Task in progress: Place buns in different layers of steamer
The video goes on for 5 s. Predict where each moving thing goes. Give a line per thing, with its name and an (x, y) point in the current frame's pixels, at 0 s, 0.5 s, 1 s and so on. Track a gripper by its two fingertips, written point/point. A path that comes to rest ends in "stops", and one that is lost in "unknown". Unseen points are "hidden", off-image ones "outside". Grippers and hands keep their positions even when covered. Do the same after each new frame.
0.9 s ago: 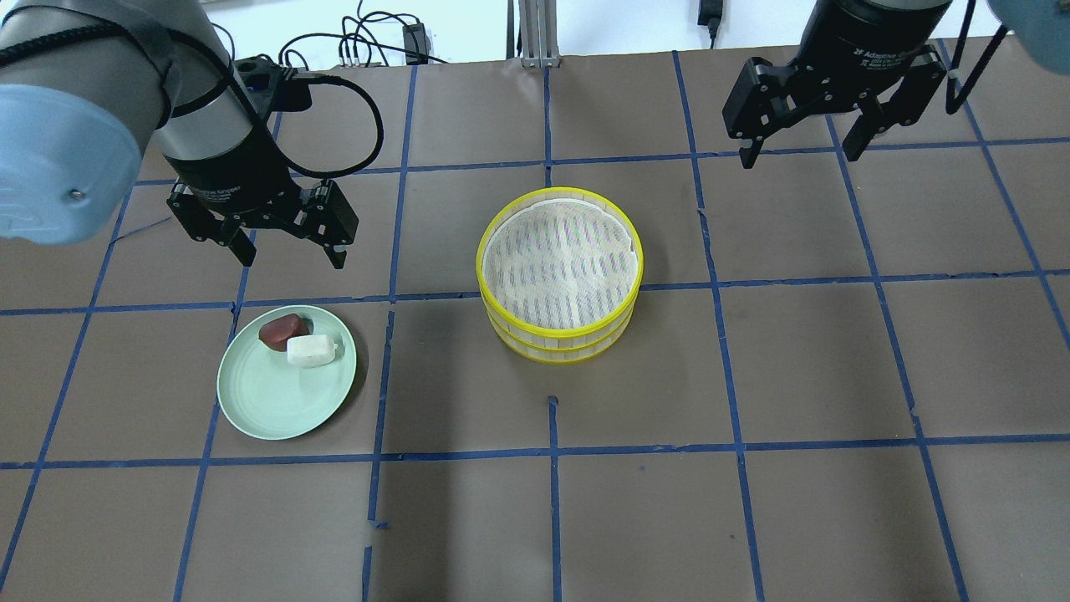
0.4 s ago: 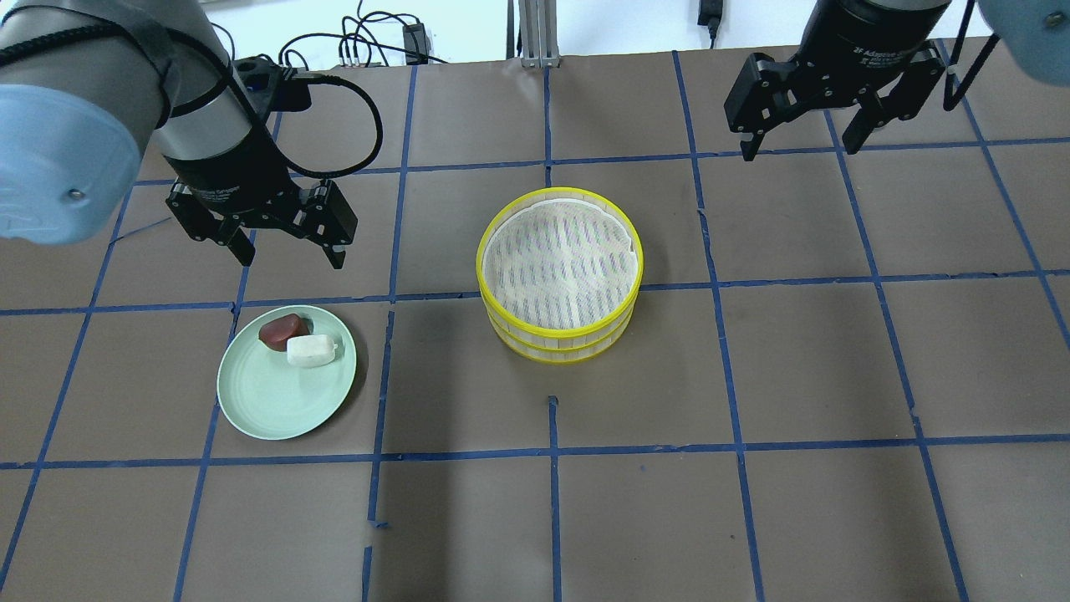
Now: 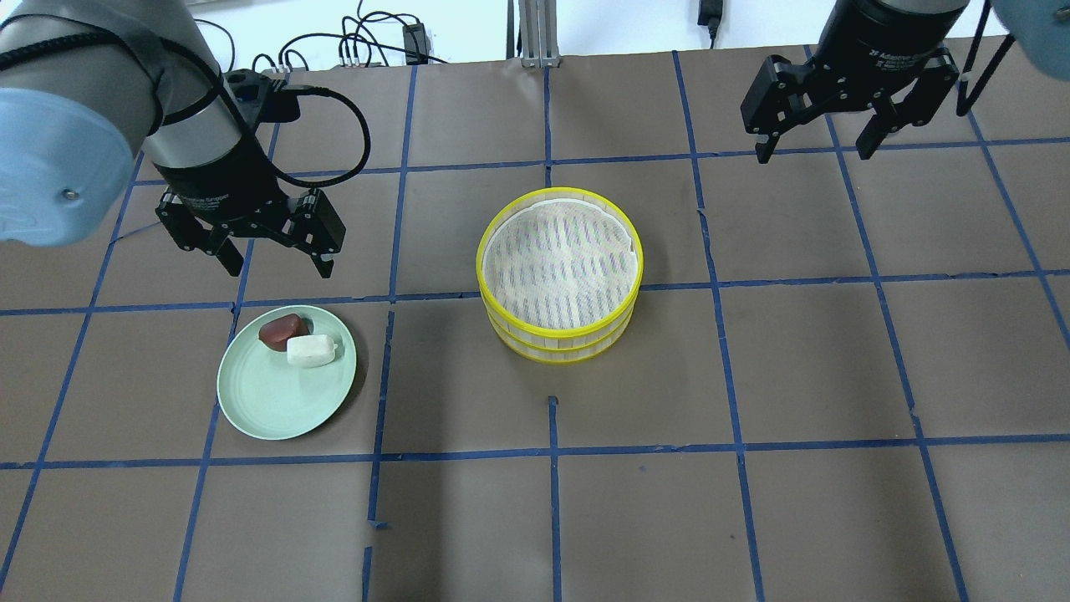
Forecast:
white bun: (311, 350) (311, 350) (311, 350) (311, 350) (311, 350) (307, 344) (304, 339) (346, 306) (406, 262) (479, 251) (519, 276)
yellow-rimmed steamer layer: (560, 268) (560, 268) (560, 268) (559, 268) (557, 268) (606, 243) (655, 218) (721, 215) (795, 221) (816, 222) (811, 222)
robot's left gripper: (241, 272)/(324, 273) (214, 317)/(294, 315) (227, 342)/(296, 342) (281, 354)/(338, 355) (289, 349)/(343, 351) (278, 353)/(327, 356) (293, 355)/(305, 356) (302, 295)/(305, 295) (382, 260)/(383, 259) (491, 259)/(493, 259) (521, 280)/(552, 268)
robot's right gripper: (762, 156)/(855, 153) (719, 170)/(802, 168) (638, 204)/(701, 202) (618, 231)/(670, 231) (619, 250)/(647, 250) (634, 253)/(640, 253) (711, 209)/(718, 209) (841, 191)/(848, 191) (893, 196)/(900, 195) stops

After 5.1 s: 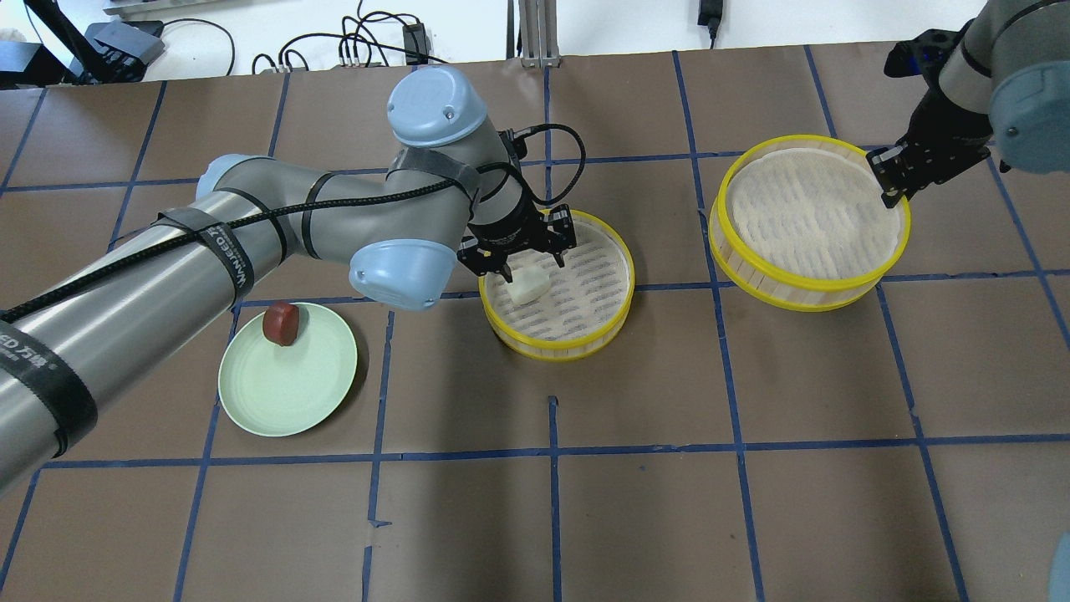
reddish-brown bun: (281, 324) (281, 324) (281, 324) (281, 324) (281, 324) (279, 326) (285, 290) (292, 249) (319, 211) (407, 210) (481, 219)
yellow-rimmed steamer layer: (809, 222) (700, 223) (591, 224) (556, 246) (553, 258) stops
robot's left gripper: (508, 276)/(553, 262) (355, 247)/(418, 246) (266, 295)/(329, 310) (263, 320)/(324, 336) (234, 319)/(294, 334) (250, 327)/(293, 337) (264, 317)/(276, 320) (271, 241)/(278, 243) (303, 216)/(307, 217) (376, 215)/(380, 214) (485, 229)/(493, 224)
robot's right gripper: (887, 201)/(893, 200) (795, 197)/(802, 197) (659, 215)/(665, 215) (635, 247)/(641, 248) (633, 254)/(639, 254) (637, 255)/(643, 255) (635, 256)/(641, 256) (635, 257)/(641, 257) (633, 260)/(642, 260) (619, 248)/(658, 251) (683, 191)/(749, 195)

